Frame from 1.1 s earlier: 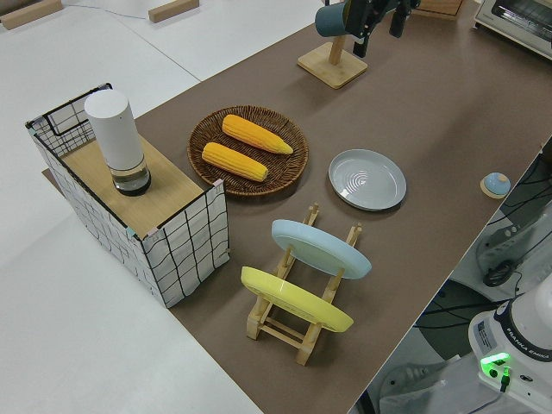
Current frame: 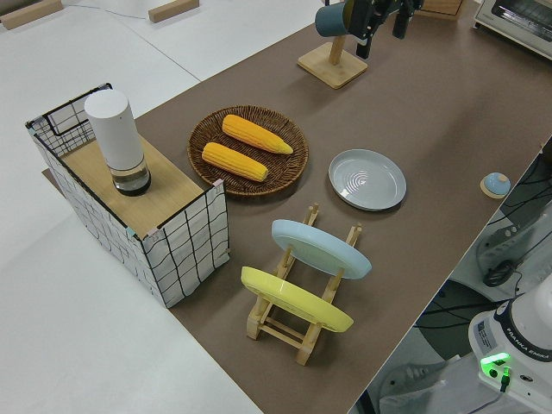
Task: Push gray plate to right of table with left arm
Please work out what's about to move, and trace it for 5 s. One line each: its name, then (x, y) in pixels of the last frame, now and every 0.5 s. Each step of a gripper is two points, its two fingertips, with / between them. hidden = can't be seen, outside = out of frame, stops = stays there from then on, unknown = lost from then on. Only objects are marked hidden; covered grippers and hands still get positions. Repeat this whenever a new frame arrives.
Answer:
gray plate: (367, 179) (367, 179) (367, 179) (367, 179) (367, 179) (367, 179) (368, 178) (369, 177) (381, 163) (399, 144) (417, 127)
black robot gripper: (362, 57)/(398, 37) (361, 94)/(393, 72) (351, 140)/(379, 117) (342, 181)/(367, 158) (341, 195)/(364, 171) (341, 208)/(362, 183) (345, 204)/(358, 188) (349, 201)/(354, 193) (364, 186)/(367, 181) (385, 165)/(388, 161) (407, 149)/(410, 144)

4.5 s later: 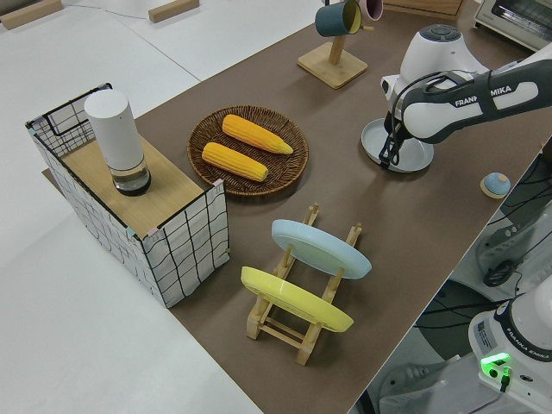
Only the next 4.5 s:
gray plate: (398, 145) (416, 128) (435, 112) (452, 97) stops
black robot gripper: (384, 166)/(386, 162) (406, 150)/(408, 145) (427, 133)/(430, 129) (448, 118)/(451, 113) (448, 122)/(455, 108) (444, 122)/(456, 101) (424, 104)/(439, 84) (403, 87)/(422, 67) (379, 69)/(404, 49) (365, 60)/(393, 40)

